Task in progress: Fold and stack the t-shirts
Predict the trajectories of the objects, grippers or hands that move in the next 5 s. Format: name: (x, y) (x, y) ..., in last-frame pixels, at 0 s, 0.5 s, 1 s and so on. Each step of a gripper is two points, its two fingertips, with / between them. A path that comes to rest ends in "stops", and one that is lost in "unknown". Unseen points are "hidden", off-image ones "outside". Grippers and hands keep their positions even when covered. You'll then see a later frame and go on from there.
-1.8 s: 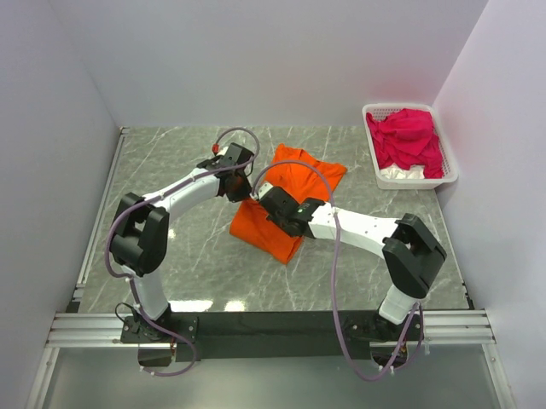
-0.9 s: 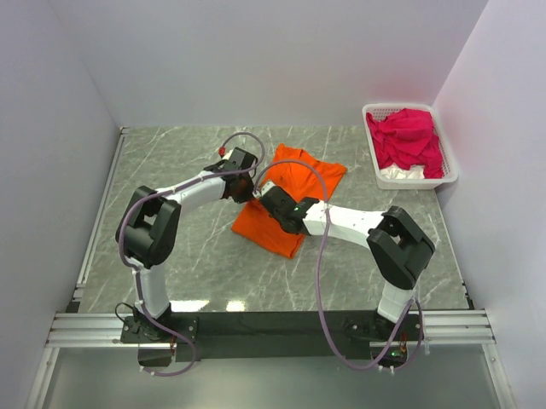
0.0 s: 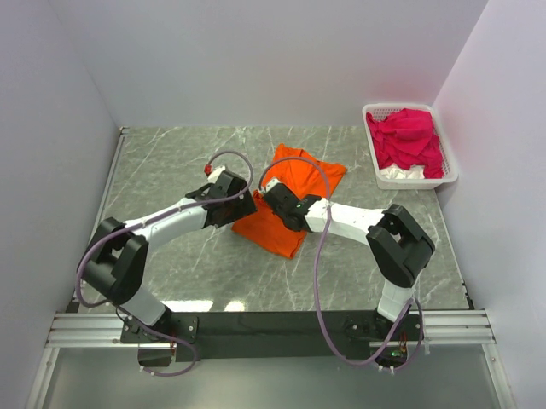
orange t-shirt: (288, 199) (288, 199) (289, 199) (288, 205) (286, 220) stops
robot's left gripper: (230, 219)/(253, 209) (237, 227)/(249, 223) (239, 227)/(252, 222) (244, 245)/(256, 239) (251, 268)/(267, 260) (268, 275)/(273, 275) (258, 278)/(273, 277) (255, 234)/(265, 230) (251, 225)/(256, 223) (241, 230)/(264, 223) (246, 278)/(268, 275)
robot's right gripper: (303, 217)/(303, 217) (306, 215)/(306, 215) (319, 209)/(323, 206) (314, 215)/(325, 212) (303, 252)/(311, 250) (321, 263)/(322, 263) (324, 258)/(325, 258) (309, 221)/(310, 221) (313, 223)/(313, 224) (319, 217)/(327, 218) (322, 262)/(330, 263)

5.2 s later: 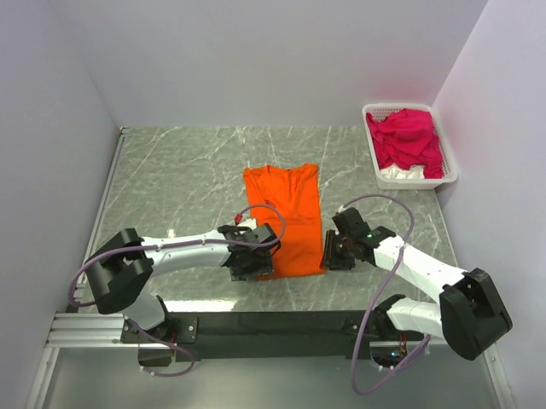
orange t-shirt: (285, 222) (285, 222) (283, 229) (280, 244) (278, 255) (275, 241) (274, 236) (274, 234) stops
robot's left gripper: (246, 278)/(267, 275) (250, 276)/(267, 272) (254, 277)/(263, 275) (258, 281)/(258, 281) (254, 321)/(254, 321) (241, 259)/(241, 259) (235, 235)/(235, 235) (236, 227)/(236, 226) (238, 228)/(239, 227) (226, 219)/(238, 214) (228, 224)/(246, 218)
robot's right gripper: (321, 266)/(328, 268) (319, 272)/(326, 273) (323, 272)/(323, 272) (325, 275)/(325, 275) (330, 299)/(330, 299) (323, 252)/(323, 252) (313, 222)/(313, 222) (310, 216)/(310, 216) (310, 217)/(310, 217) (311, 212)/(312, 212) (309, 197)/(315, 198)

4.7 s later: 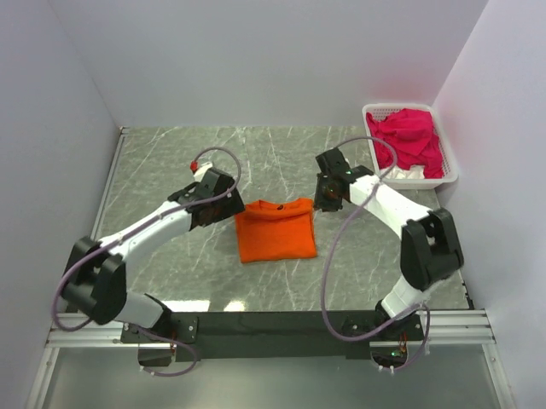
robot's left gripper: (218, 217)/(241, 208) (239, 222)/(249, 220) (239, 210)/(250, 207) (251, 196)/(259, 193) (249, 204)/(259, 199) (260, 238)/(268, 235) (260, 245)/(261, 244) (248, 249)/(250, 248) (233, 242)/(245, 236) (183, 210)/(212, 199) (167, 211)/(196, 201)
robot's right gripper: (316, 208)/(322, 209) (296, 207)/(300, 207) (300, 201)/(302, 202) (286, 193)/(286, 193) (292, 199)/(293, 199) (269, 234)/(269, 234) (280, 247)/(280, 247) (296, 243)/(296, 243) (314, 227)/(319, 229) (310, 221)/(320, 224) (313, 229)/(317, 230)

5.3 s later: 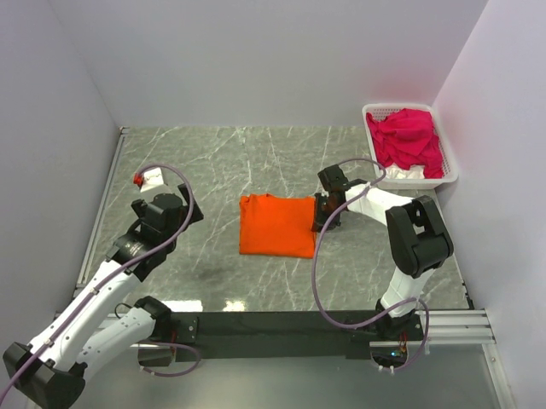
orange t-shirt: (278, 226) (278, 226) (278, 226) (281, 226) (334, 224) (382, 222) (399, 222) (403, 222) stops
robot's left gripper: (165, 212)/(194, 202) (163, 214)/(192, 203) (162, 214)/(191, 204) (162, 214)/(190, 203) (160, 213)/(189, 203) (159, 214)/(188, 203) (160, 214)/(188, 204) (160, 214)/(189, 204) (148, 213)/(178, 200) (82, 227)/(106, 212) (88, 239)/(111, 224)
robot's right gripper: (313, 230)/(317, 231) (310, 213)/(315, 214) (309, 221)/(316, 223) (314, 225)/(314, 225) (368, 219)/(368, 219) (418, 221)/(418, 221) (437, 219)/(437, 219) (439, 209)/(450, 211) (441, 180)/(466, 202) (444, 217)/(474, 233) (429, 220)/(460, 231)

